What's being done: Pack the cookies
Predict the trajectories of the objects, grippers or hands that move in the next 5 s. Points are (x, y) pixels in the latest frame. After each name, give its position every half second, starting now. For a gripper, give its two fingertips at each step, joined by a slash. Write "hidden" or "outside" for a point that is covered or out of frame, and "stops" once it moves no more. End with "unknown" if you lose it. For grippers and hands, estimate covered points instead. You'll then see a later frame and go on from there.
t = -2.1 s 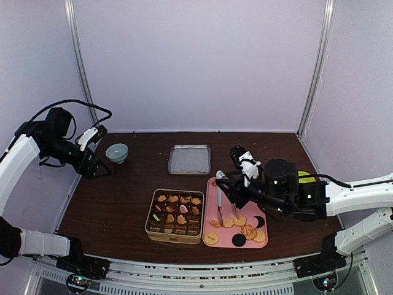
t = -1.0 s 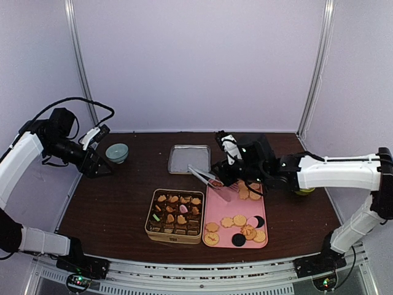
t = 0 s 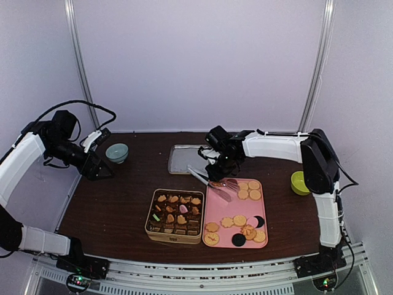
white-handled metal tongs: (213, 183) (213, 183) (213, 183) (213, 183) (213, 181) (214, 168) (183, 136) (174, 111) (167, 115) (166, 126) (168, 140)
robot's left gripper: (104, 166)/(114, 176) (104, 167)/(113, 177) (104, 167)/(113, 177) (104, 167)/(113, 177) (104, 166)/(113, 176) (111, 165)/(117, 175) (140, 146)/(139, 153) (148, 146)/(141, 150) (146, 147)/(143, 148) (145, 158)/(145, 158) (144, 174)/(144, 174)
robot's right gripper: (211, 179)/(216, 176) (212, 181)/(215, 179) (212, 175)/(214, 174) (211, 173)/(216, 169) (215, 178)/(216, 177) (217, 165)/(218, 164) (189, 133)/(190, 132) (177, 109)/(178, 109) (166, 109)/(167, 109) (164, 123)/(182, 119) (182, 114)/(195, 106)

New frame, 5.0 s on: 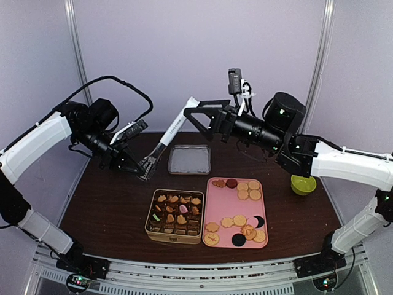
white-handled metal tongs: (168, 140) (167, 145) (166, 145) (166, 143) (170, 144) (180, 152) (215, 180) (221, 191) (218, 198) (216, 202) (217, 201)
robot's left gripper: (144, 173)/(144, 174) (141, 178)/(141, 178) (139, 182)/(139, 182) (143, 177)/(143, 178) (145, 173)/(144, 175) (146, 168)/(141, 183) (128, 159)/(129, 177) (126, 159)/(127, 177) (125, 160)/(127, 178) stops
robot's right gripper: (184, 112)/(197, 105) (176, 140)/(185, 132) (166, 142)/(171, 137) (164, 137)/(168, 135) (164, 136)/(167, 134) (173, 144)/(176, 141) (212, 180)/(216, 176) (217, 190)/(222, 185) (212, 198)/(219, 192) (210, 200)/(217, 194) (213, 197)/(221, 192)

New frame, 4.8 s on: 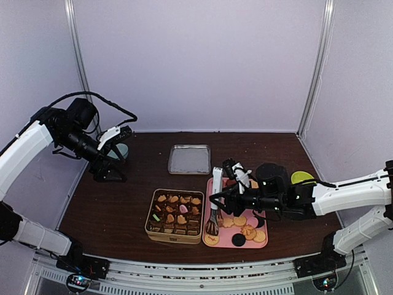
white-handled metal tongs: (216, 203) (218, 200) (215, 201) (217, 199) (216, 188) (198, 179) (194, 187) (201, 184) (222, 178) (233, 185) (233, 189)
orange flower-shaped cookie: (212, 227) (214, 225) (214, 224) (213, 223) (211, 213) (195, 206) (194, 216) (194, 221) stops
robot's left gripper: (124, 162)/(126, 180) (125, 162)/(127, 180) (125, 161)/(128, 178) (125, 163)/(127, 179) (124, 163)/(127, 179) (117, 166)/(121, 180) (116, 166)/(121, 180) (116, 166)/(121, 180) (116, 163)/(121, 178) stops
robot's right gripper: (210, 199)/(217, 193) (213, 196)/(221, 190) (209, 197)/(218, 191) (214, 197)/(219, 194) (216, 182)/(221, 179) (190, 180)/(196, 176) (188, 186)/(194, 182) (186, 186)/(195, 180) (218, 173)/(228, 168) (230, 179)/(240, 175) (228, 186)/(237, 182)

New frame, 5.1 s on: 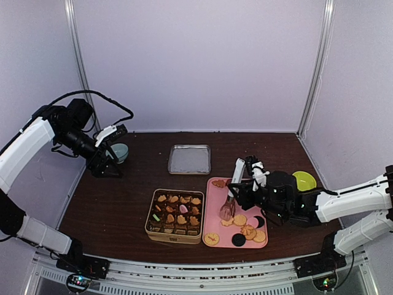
white-handled metal tongs: (233, 191) (229, 185) (211, 172) (188, 173) (162, 186) (158, 189) (181, 177) (217, 176) (243, 189) (259, 199) (253, 202)
golden flower-shaped cookie: (227, 221) (220, 220) (202, 210) (183, 212) (165, 222) (155, 227) stops
robot's left gripper: (117, 161)/(122, 176) (117, 161)/(122, 176) (117, 161)/(122, 176) (107, 168)/(116, 180) (104, 174)/(114, 183) (104, 172)/(114, 182) (105, 171)/(115, 180) (105, 169)/(115, 178) stops
robot's right gripper: (229, 186)/(237, 183) (235, 186)/(240, 184) (227, 172)/(232, 170) (158, 174)/(164, 171) (140, 185)/(146, 181) (140, 192)/(146, 187) (151, 177)/(160, 171) (227, 178)/(237, 174) (254, 183)/(264, 181) (256, 197)/(265, 194) (250, 197)/(259, 194)

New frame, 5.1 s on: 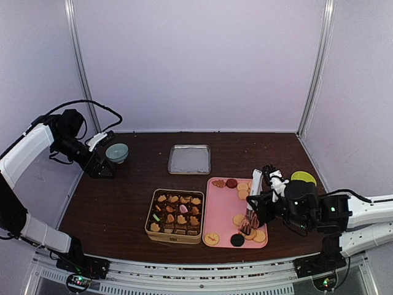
white-handled metal tongs: (252, 203) (244, 208) (244, 199) (241, 204) (238, 212) (244, 211) (237, 212) (239, 213) (243, 210) (222, 193) (160, 204)
orange swirl cookie: (245, 230) (238, 233) (238, 233) (238, 233) (238, 232) (240, 231) (237, 231) (237, 232) (240, 229) (219, 215) (166, 227)
black sandwich cookie: (237, 240) (229, 240) (228, 240) (228, 240) (228, 240) (228, 240) (228, 240) (226, 240) (225, 240) (225, 240) hidden
robot's right gripper: (247, 199)/(256, 195) (239, 205)/(247, 200) (240, 194)/(247, 189) (233, 204)/(240, 199) (233, 209)/(243, 204) (239, 208)/(249, 202) (231, 210)/(241, 205) (231, 213)/(243, 206) (239, 211)/(248, 206) (219, 190)/(228, 184) (153, 203)/(161, 195)

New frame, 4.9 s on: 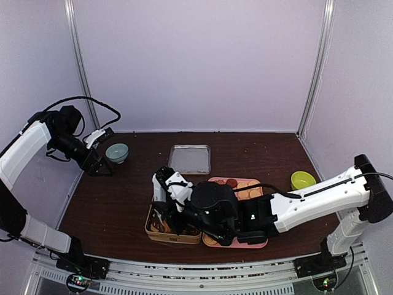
white-handled metal tongs: (160, 204) (160, 203) (159, 204) (212, 189) (258, 196) (262, 200) (262, 199) (264, 189) (236, 191) (205, 194) (175, 198)
round pink cookie: hidden hidden hidden (252, 224) (252, 224) (252, 224) (252, 224) (251, 217) (229, 220) (203, 223) (179, 227)
robot's right gripper: (154, 202)/(162, 194) (152, 203)/(161, 195) (153, 203)/(163, 194) (206, 183)/(216, 176) (255, 193)/(265, 188) (260, 196)/(270, 192) (260, 195)/(266, 193) (262, 186)/(268, 184) (222, 178)/(228, 174) (170, 194)/(176, 189) (169, 197)/(174, 192)

